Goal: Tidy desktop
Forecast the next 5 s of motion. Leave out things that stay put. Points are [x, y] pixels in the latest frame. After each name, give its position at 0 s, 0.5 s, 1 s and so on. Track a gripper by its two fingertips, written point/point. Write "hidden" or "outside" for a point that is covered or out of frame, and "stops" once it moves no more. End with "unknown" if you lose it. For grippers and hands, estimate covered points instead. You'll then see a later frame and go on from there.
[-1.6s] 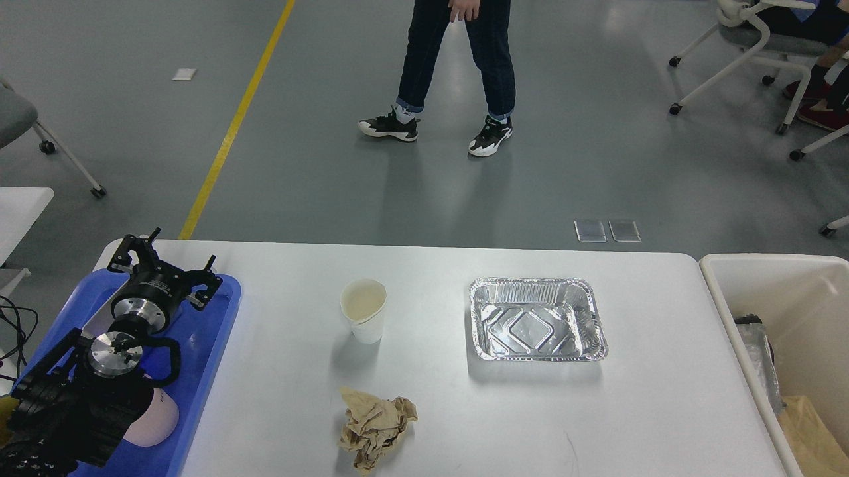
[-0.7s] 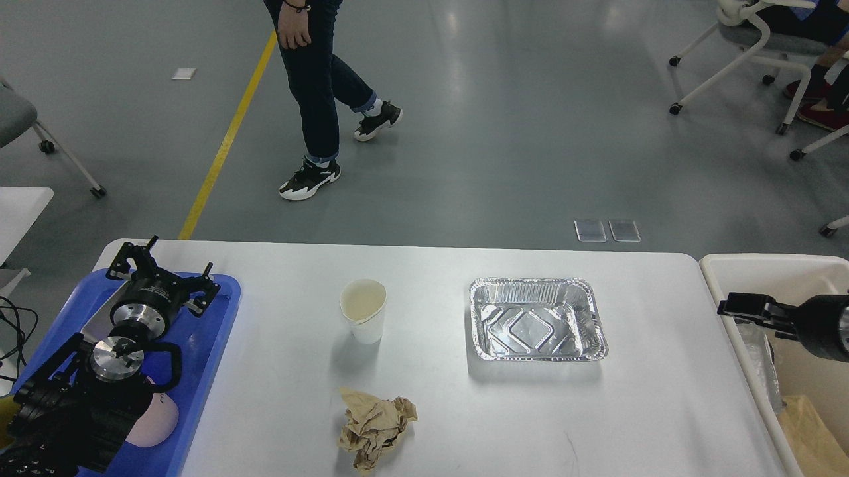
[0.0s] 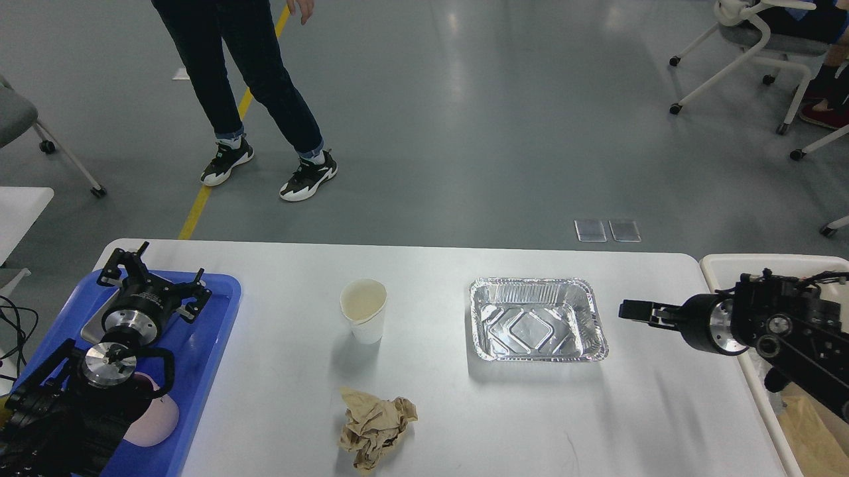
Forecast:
aluminium foil tray: [536, 321] [536, 321] [536, 321] [536, 321] [529, 320] [524, 315] [525, 306] [534, 274] [515, 266] [502, 298] [518, 320]
robot's left gripper: [152, 246]/[201, 270] [146, 250]/[196, 274] [137, 253]/[187, 277] [125, 260]/[176, 283] [117, 261]/[169, 283] [106, 260]/[158, 283] [101, 261]/[154, 284] [97, 246]/[150, 271] [94, 238]/[147, 264] [96, 192]/[152, 218] [60, 143]/[128, 164]
robot's right gripper: [619, 307]/[668, 317] [579, 312]/[626, 321] [569, 315]/[615, 325] [567, 318]/[612, 330] [569, 324]/[586, 328] [568, 329]/[568, 329] [565, 330]/[565, 330] [604, 289]/[604, 289] [553, 279]/[553, 279] [557, 311]/[557, 311] [564, 321]/[564, 321]

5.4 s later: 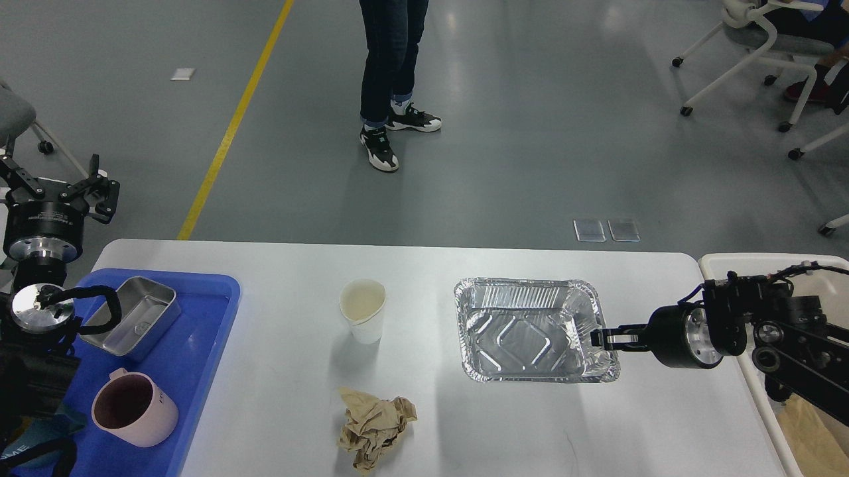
aluminium foil tray: [533, 331] [536, 321] [535, 302] [535, 283] [537, 268] [542, 260] [548, 265] [551, 270] [552, 271] [555, 271] [559, 271]
robot's left gripper: [6, 136]/[83, 152] outside/[76, 157] outside/[65, 143] [197, 191]/[175, 227] [72, 325]/[18, 349] [41, 249]/outside [240, 236]/[190, 243] [340, 267]/[292, 270] [348, 294]/[300, 294] [355, 293]/[307, 295] [365, 299]/[326, 299]
robot's right gripper: [589, 337]/[589, 337] [589, 337]/[589, 337] [588, 336]/[588, 336] [588, 295]/[588, 295] [590, 276]/[590, 276] [596, 272]/[596, 272] [597, 276]/[597, 276] [602, 281]/[602, 281] [603, 285]/[603, 285] [605, 285]/[605, 285] [613, 286]/[613, 286]

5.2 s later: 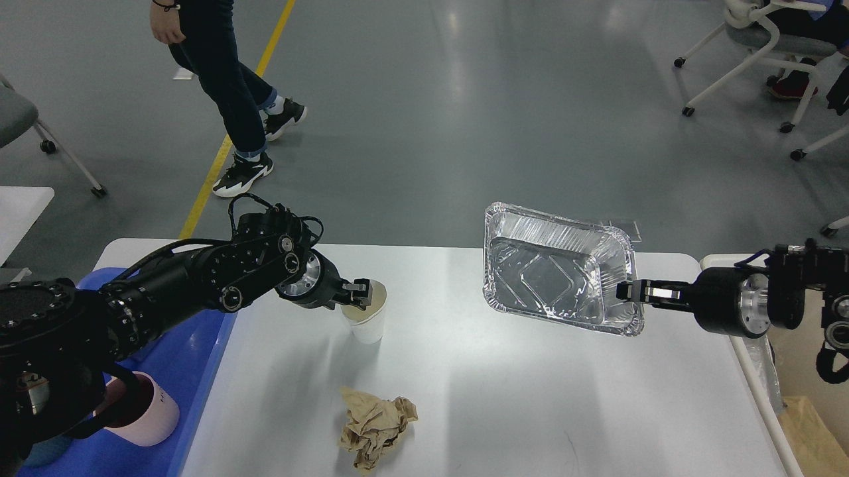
aluminium foil tray: [561, 270] [562, 273] [549, 289] [520, 311] [508, 321] [508, 313] [508, 307] [508, 305] [513, 303] [518, 302] [546, 285]
white paper cup: [365, 311] [342, 278] [307, 180] [402, 172] [496, 173] [555, 244] [532, 277] [541, 268] [558, 275] [575, 283] [603, 271]
robot's left gripper: [352, 303]/[345, 303] [338, 290]/[338, 290] [277, 169]/[277, 169] [348, 132]/[348, 132] [476, 161]/[476, 161] [537, 226]/[537, 226] [511, 255]/[508, 255] [535, 230]/[478, 222] [502, 109]/[446, 130] outside/[256, 52] [206, 27]/[225, 83]
robot's right gripper: [613, 285]/[613, 285] [614, 286]/[614, 286] [599, 305]/[599, 305] [578, 332]/[578, 332] [561, 334]/[561, 334] [560, 326]/[560, 326] [561, 318]/[561, 318] [560, 316]/[560, 316] [566, 314]/[566, 314] [568, 315]/[568, 315] [592, 309]/[592, 309]

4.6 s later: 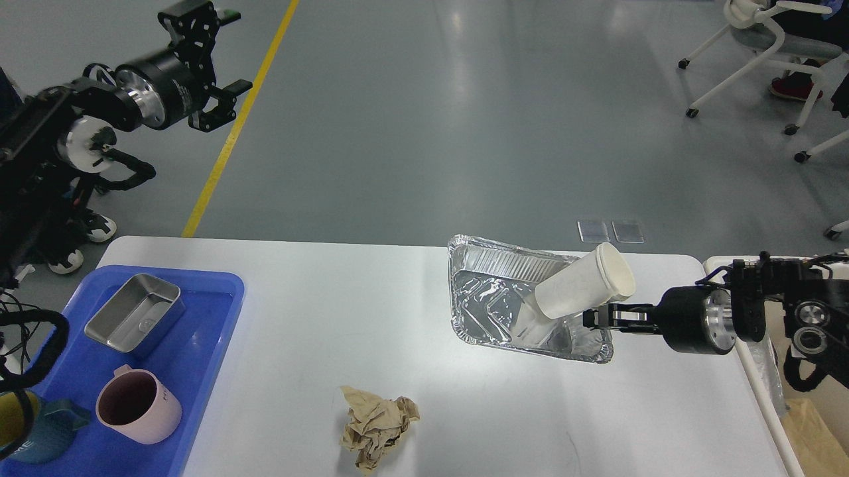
aluminium foil tray: [528, 301] [552, 279] [557, 253] [557, 237] [557, 220] [565, 205] [569, 203] [569, 204] stops
white paper cup: [585, 282] [611, 266] [618, 242] [620, 228] [622, 214] [635, 197] [640, 195] [639, 196] [638, 198] [630, 205] [634, 205]
robot's left gripper: [237, 21]/[247, 82] [179, 2]/[208, 56] [135, 39]/[174, 86] [204, 188]/[196, 228] [74, 281]/[38, 313] outside [133, 312]/[79, 317] [308, 356]/[261, 346] [348, 402]/[302, 385] [405, 419]/[358, 403] [389, 421]/[372, 414]
robot's right gripper: [579, 314]/[579, 314] [602, 303]/[602, 303] [608, 273]/[608, 273] [605, 262]/[605, 262] [607, 243]/[607, 243] [615, 227]/[615, 227] [623, 226]/[623, 226] [622, 227]/[622, 227] [624, 227]/[624, 227] [625, 230]/[625, 230] [631, 228]/[631, 228]

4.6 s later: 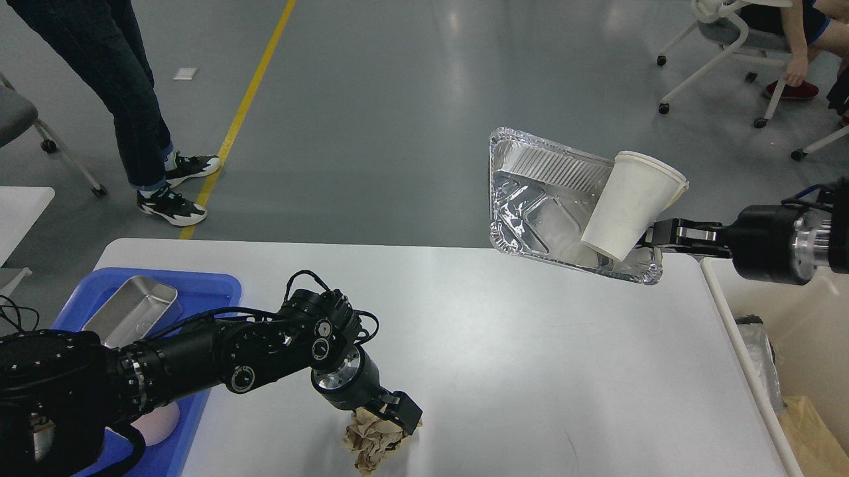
aluminium foil tray: [573, 207] [576, 206] [579, 204] [580, 226] [569, 279] [549, 313] [525, 323] [505, 327] [522, 318] [533, 304] [535, 299]
white paper cup: [631, 205] [634, 204] [637, 203] [635, 224] [621, 278] [599, 313] [575, 323] [555, 326] [571, 317] [580, 305] [584, 297]
crumpled brown paper: [378, 432] [373, 423] [369, 415] [333, 350] [302, 228] [353, 184] [456, 195] [549, 193] [563, 243] [531, 247] [523, 262]
robot's left gripper: [411, 423]/[366, 407] [382, 420]/[374, 417] [381, 408]/[381, 408] [351, 328]/[351, 328] [293, 195]/[293, 195] [358, 169]/[357, 170] [461, 180]/[459, 181] [563, 171]/[558, 172] [578, 228]/[572, 228] [541, 224]/[531, 225] [548, 230]/[496, 233]
robot's right gripper: [625, 229]/[625, 229] [631, 227]/[631, 227] [632, 227]/[632, 227] [632, 242]/[632, 242] [629, 302]/[629, 302] [600, 340]/[600, 340] [579, 345]/[579, 345] [552, 346]/[552, 346] [572, 339]/[572, 339] [581, 328]/[581, 328] [584, 318]/[584, 318]

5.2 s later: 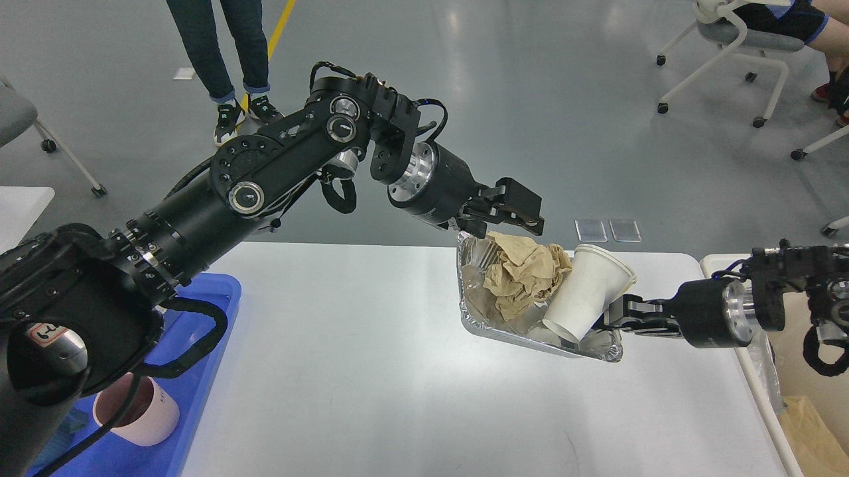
aluminium foil tray: [537, 297] [544, 286] [573, 240] [716, 181] [808, 216] [848, 304] [848, 332] [812, 366] [804, 372] stops
white paper cup: [588, 293] [595, 282] [627, 240] [764, 202] hidden hidden hidden [830, 392] stops
crumpled brown paper: [525, 273] [531, 263] [562, 217] [722, 160] [815, 199] [848, 292] [848, 321] [809, 355] [801, 360] hidden hidden
robot's left gripper: [541, 222]/[486, 227] [495, 45]/[453, 94] outside/[361, 30] [252, 152]/[298, 186] [224, 165]/[271, 198] [227, 146]/[270, 185] [225, 139]/[268, 179] [214, 126]/[258, 167] [193, 16]/[244, 69] [233, 42]/[283, 87] [249, 113]/[300, 146]
robot's right gripper: [587, 316]/[587, 316] [598, 305]/[598, 305] [614, 267]/[614, 267] [764, 214]/[764, 214] outside outside outside outside [848, 89]/[819, 149] [673, 83]/[614, 117] [570, 115]/[514, 139]

